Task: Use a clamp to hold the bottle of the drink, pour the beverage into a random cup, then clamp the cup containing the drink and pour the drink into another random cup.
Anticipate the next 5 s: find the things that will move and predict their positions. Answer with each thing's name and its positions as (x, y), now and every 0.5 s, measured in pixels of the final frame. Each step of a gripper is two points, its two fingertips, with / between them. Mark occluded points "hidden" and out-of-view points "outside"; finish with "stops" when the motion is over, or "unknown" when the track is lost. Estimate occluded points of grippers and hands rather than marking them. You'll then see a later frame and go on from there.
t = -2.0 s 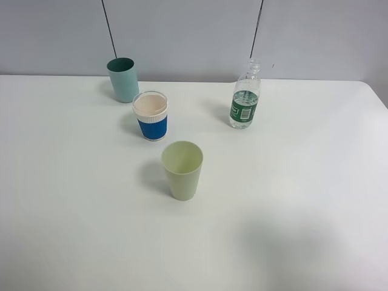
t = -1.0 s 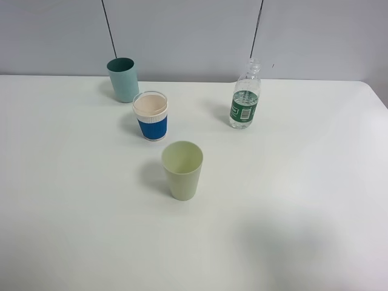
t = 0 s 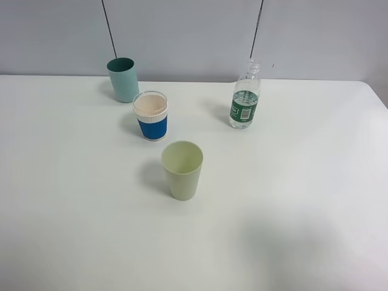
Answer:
right gripper: outside outside outside outside outside outside outside (274, 133)/(277, 127) (259, 135)/(262, 130) (246, 136)/(250, 130) (240, 128)/(248, 121)

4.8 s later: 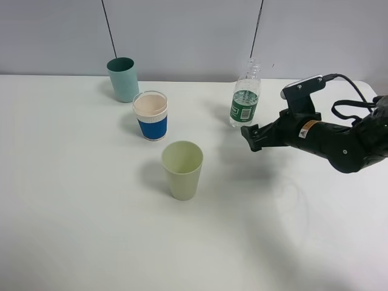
clear plastic bottle with green label: (246, 98) (246, 97) (246, 97) (248, 96) (246, 84) (242, 66) (233, 59) (211, 86) (209, 98) (216, 102) (208, 96)
right gripper: (243, 133)/(249, 128) (233, 117)/(248, 107) (227, 111)/(247, 99) (229, 115)/(242, 101) (229, 107)/(235, 92) (225, 92)/(229, 76) (218, 86)/(222, 69) (203, 107)/(214, 90) (205, 116)/(217, 96) (217, 119)/(226, 91) (216, 110)/(215, 79)

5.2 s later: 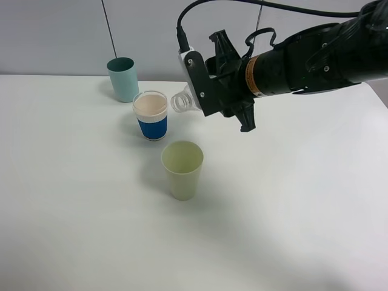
clear plastic bottle with green label: (205, 95) (204, 96) (203, 97) (202, 99) (201, 100) (202, 100) (204, 100) (206, 100) (205, 98) (198, 94) (197, 93)
right gripper: (216, 107)/(210, 76) (217, 106)/(205, 73) (217, 104)/(201, 76) (218, 102)/(196, 79) (218, 100)/(192, 82) (219, 100)/(193, 81) (220, 98)/(194, 81) (222, 94)/(196, 80) (220, 90)/(193, 78) (212, 86)/(186, 75) (211, 84)/(183, 74)

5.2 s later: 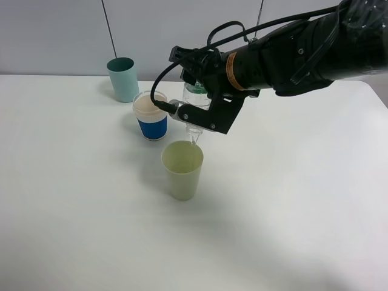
clear plastic bottle with green label: (197, 93) (196, 93) (189, 92) (183, 85) (180, 83) (180, 82) (188, 74) (211, 57) (223, 49) (230, 43) (225, 64)
right gripper: (211, 84)/(182, 75) (210, 84)/(180, 76) (204, 83)/(173, 77) (197, 76)/(166, 72) (195, 74)/(164, 72) (196, 74)/(167, 64) (201, 86)/(190, 57) (203, 88)/(208, 62) (206, 80)/(213, 60) (209, 70)/(217, 55) (206, 93)/(214, 76)

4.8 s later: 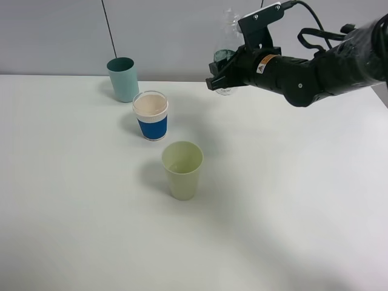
clear plastic bottle with green label: (227, 55) (222, 78) (220, 91) (225, 95) stops
right gripper: (207, 84)/(215, 67) (205, 107)/(212, 90) (204, 118)/(212, 101) (200, 107)/(224, 96) (199, 89)/(227, 81) (212, 56)/(236, 49) (257, 15)/(274, 8) (370, 2)/(378, 1) outside outside outside

